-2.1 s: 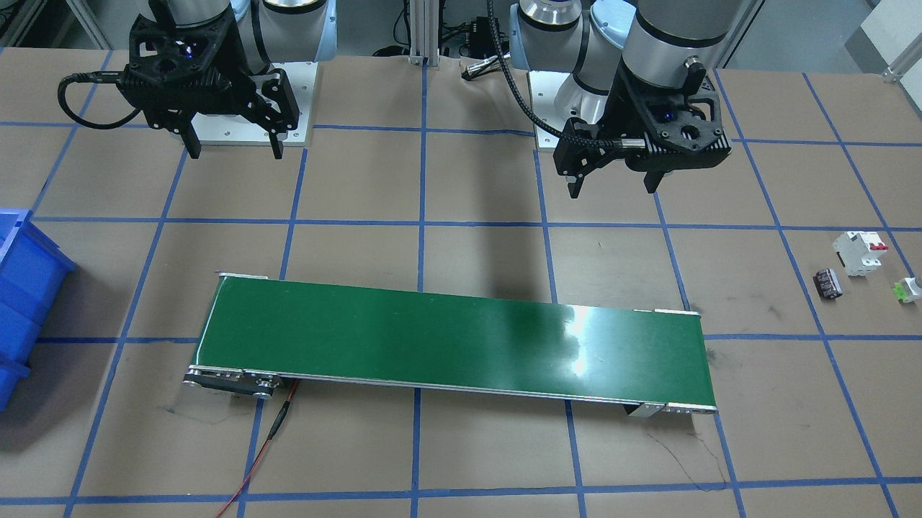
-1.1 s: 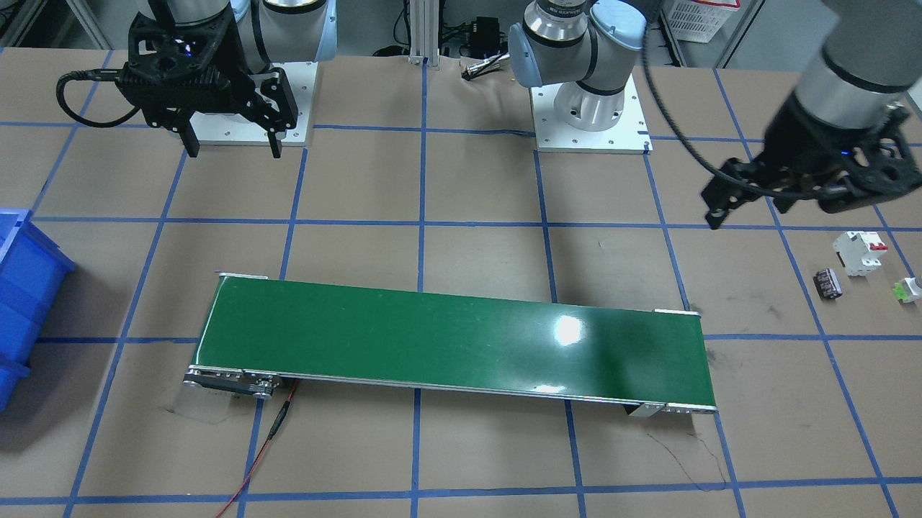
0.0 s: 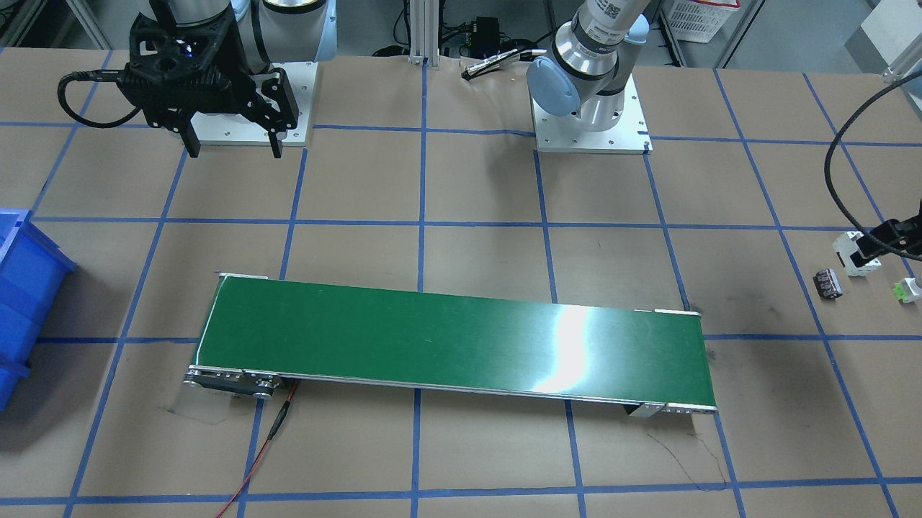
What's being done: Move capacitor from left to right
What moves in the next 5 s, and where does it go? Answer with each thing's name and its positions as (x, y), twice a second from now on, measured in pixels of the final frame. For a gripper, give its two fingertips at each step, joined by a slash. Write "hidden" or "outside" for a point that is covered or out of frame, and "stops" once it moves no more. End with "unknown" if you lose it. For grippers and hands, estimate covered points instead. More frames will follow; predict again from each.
robot's left gripper: (908, 252)/(858, 261) (904, 260)/(854, 269) (895, 258)/(846, 267) (889, 263)/(841, 271) (875, 283)/(830, 291) (871, 280)/(828, 290) (863, 282)/(819, 287) (863, 285)/(818, 287) (853, 287)/(811, 287) (849, 282)/(814, 282) (837, 282)/(819, 282)

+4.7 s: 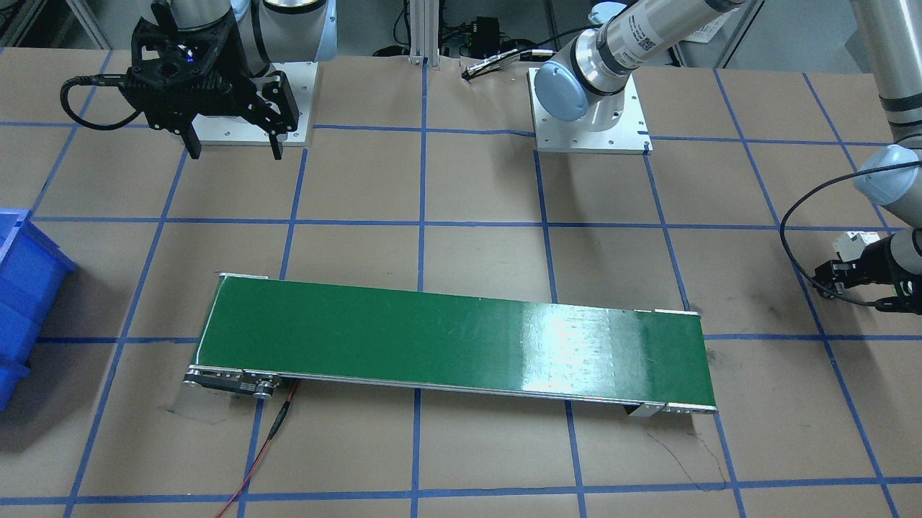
black cylindrical capacitor: (827, 283) (831, 276) (834, 270) (789, 295) (745, 319) (709, 339) (675, 357) (665, 354) (656, 352) (641, 350) (612, 348)
robot's left gripper: (848, 282)/(814, 282) (833, 280)/(818, 280) (838, 267)/(823, 267) (825, 288)/(807, 288) (746, 322)/(726, 321) (707, 352)/(686, 350) (681, 358)/(662, 356) (669, 349)/(650, 348) (663, 345)/(645, 344) (668, 344)/(633, 343) (670, 329)/(617, 333)
robot's right gripper: (278, 159)/(203, 159) (261, 182)/(184, 178) (266, 267)/(192, 262) (297, 300)/(230, 303) (289, 306)/(232, 314) (283, 315)/(230, 324) (285, 317)/(232, 325) (285, 320)/(232, 329) (287, 326)/(234, 335) stops

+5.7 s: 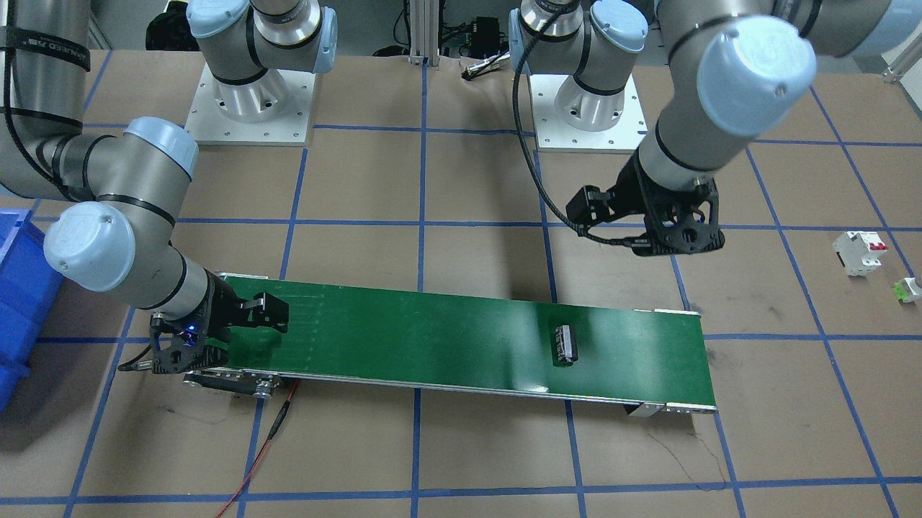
black cylindrical capacitor: (565, 344) (541, 341) (517, 339) (491, 337) (463, 335) (435, 332) (408, 330) (381, 328) (355, 326) (328, 324) (302, 322)
robot's left gripper: (645, 224)/(583, 229) (642, 194)/(576, 198) (653, 168)/(583, 171) (642, 171)/(572, 171) (636, 174)/(567, 173) stops
robot's right gripper: (287, 328)/(234, 337) (287, 328)/(234, 337) (287, 329)/(234, 338) (287, 329)/(234, 338) (287, 329)/(234, 338) (287, 328)/(234, 337) (287, 328)/(235, 337) (287, 328)/(235, 337) (295, 327)/(244, 337) (299, 327)/(248, 336) (306, 326)/(255, 332)

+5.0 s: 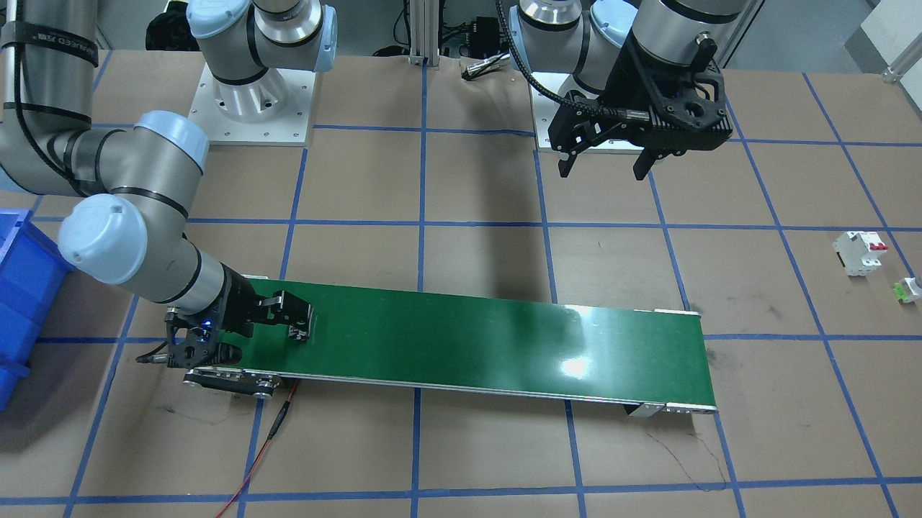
black cylindrical capacitor: (300, 322) (276, 321) (252, 319) (196, 318) (107, 317) hidden hidden hidden hidden hidden hidden
robot's right gripper: (308, 326)/(257, 332) (300, 322)/(252, 325) (276, 311)/(255, 312) (235, 322)/(212, 321) (81, 314)/(54, 316) outside outside outside outside (149, 190)/(69, 206) (283, 176)/(208, 183)

